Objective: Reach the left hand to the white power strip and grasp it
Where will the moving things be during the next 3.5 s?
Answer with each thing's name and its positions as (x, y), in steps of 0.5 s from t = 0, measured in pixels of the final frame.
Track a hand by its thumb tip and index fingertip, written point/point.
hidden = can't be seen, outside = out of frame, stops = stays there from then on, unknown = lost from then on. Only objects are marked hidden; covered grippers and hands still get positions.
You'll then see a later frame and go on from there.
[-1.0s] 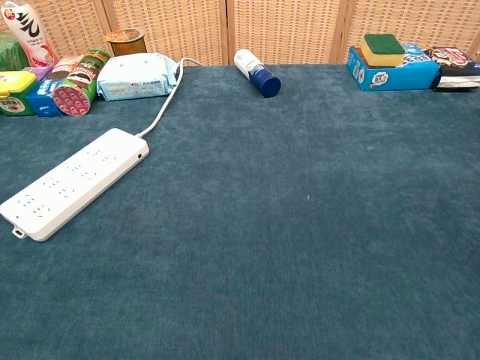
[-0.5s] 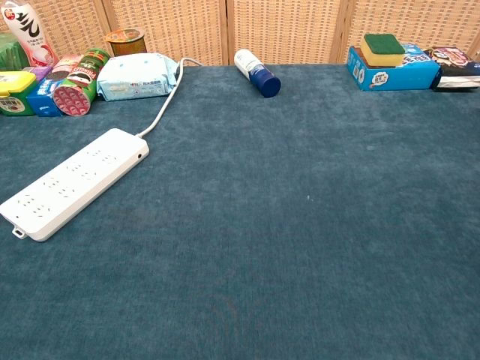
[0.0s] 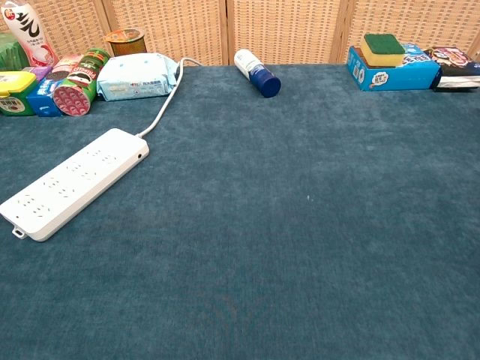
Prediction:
left robot hand: outside (11, 110)/(39, 92) (67, 125)/(87, 116) (90, 139)/(105, 131) (97, 144)/(112, 137) (101, 148)/(114, 142) (98, 141)/(113, 134) (85, 107)/(101, 98)

